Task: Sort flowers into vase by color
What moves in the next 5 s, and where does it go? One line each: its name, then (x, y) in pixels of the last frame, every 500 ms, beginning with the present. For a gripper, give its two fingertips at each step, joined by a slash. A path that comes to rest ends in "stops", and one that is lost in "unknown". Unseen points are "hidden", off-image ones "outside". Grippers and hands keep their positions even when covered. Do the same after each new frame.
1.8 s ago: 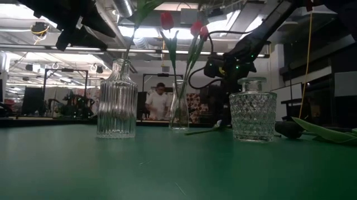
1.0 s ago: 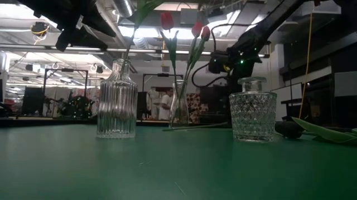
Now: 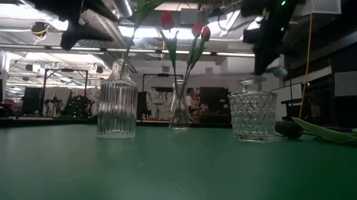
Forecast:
robot's left gripper: (115, 39)/(121, 23) outside outside outside outside outside outside outside outside outside outside
robot's right gripper: (257, 74)/(257, 74) (242, 29)/(242, 29) outside outside outside outside outside outside outside outside outside

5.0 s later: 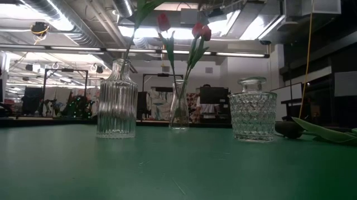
ribbed glass vase: (117, 100) (117, 100) (117, 100) (117, 100) (117, 100) (117, 100) (117, 100) (117, 100) (117, 100) (113, 100) (109, 100)
light blue tulip: hidden hidden hidden (127, 6) (127, 10) (126, 15) (124, 18) (121, 22) (121, 28) (117, 35) (115, 41)
tulip with leafy green stem: (131, 42) (131, 42) (131, 42) (131, 42) (131, 42) (131, 42) (131, 42) (131, 42) (131, 42) (128, 42) (123, 42)
robot's left gripper: outside outside outside outside outside outside outside outside (138, 19)/(138, 19) (135, 40)/(135, 39) (129, 45)/(130, 44)

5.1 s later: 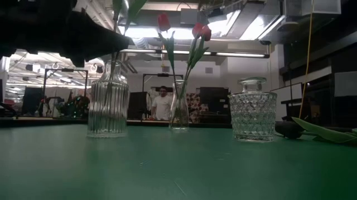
light blue tulip: hidden hidden hidden hidden hidden hidden hidden (345, 132) (347, 126) (340, 89) (282, 14)
robot's left gripper: (128, 45)/(129, 42) (119, 44)/(123, 34) (114, 28)/(117, 14) (102, 25)/(104, 8) (91, 29)/(88, 3) (87, 32)/(82, 1) (85, 34)/(80, 2) (84, 36)/(80, 4) (81, 32)/outside (78, 14)/outside (71, 8)/outside
robot's right gripper: outside outside outside outside outside/(330, 33) outside/(336, 103) outside outside outside outside/(354, 112) (263, 10)/(261, 9)

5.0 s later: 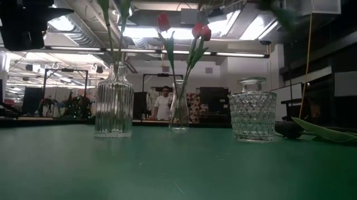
ribbed glass vase: (114, 101) (114, 101) (114, 101) (114, 101) (114, 101) (113, 101) (113, 101) (112, 100) (108, 99) stops
light blue tulip: (282, 14) (243, 11) (204, 8) (165, 6) (156, 17) (147, 26) (135, 30) (127, 35) (121, 35) (124, 37) (124, 38)
robot's left gripper: (71, 8)/outside (65, 6)/outside (65, 6)/outside (65, 6)/outside (65, 5)/outside (65, 5)/outside (65, 8)/outside (65, 10)/outside (65, 12)/outside (65, 15)/outside (65, 15)/outside
robot's right gripper: (263, 10)/(261, 9) (200, 5)/(199, 4) outside (175, 2)/(173, 0) (167, 10)/(166, 9) (162, 11)/(160, 10) (146, 19)/(145, 18) (139, 20)/(137, 18) (133, 23)/(130, 21) (142, 29)/(128, 16) (146, 28)/(128, 8)

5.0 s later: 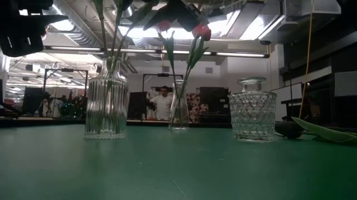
robot's left gripper: (65, 15)/outside (70, 18)/outside (74, 24)/outside (82, 28)/outside (82, 27)/outside outside outside (91, 49)/outside (117, 54)/(130, 2) stops
robot's right gripper: (146, 28)/(128, 8) (154, 27)/outside (206, 33)/(199, 12) (230, 48)/(230, 43) (251, 46)/(257, 44) (247, 98)/(256, 99) (249, 102)/(259, 102) (256, 110)/(265, 109) (255, 121)/(267, 122) (259, 135)/(268, 135) (262, 134)/(262, 134)

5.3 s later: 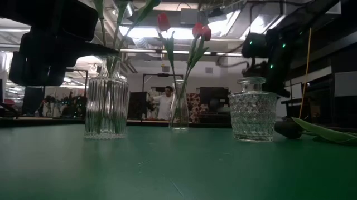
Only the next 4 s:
black tulip: (248, 109) (265, 68) (282, 27) hidden hidden hidden hidden hidden hidden
robot's left gripper: (118, 50)/outside outside outside outside outside outside outside outside outside
robot's right gripper: (256, 115)/(256, 116) (257, 62)/(257, 62) (260, 13)/(260, 13) outside outside outside outside outside outside

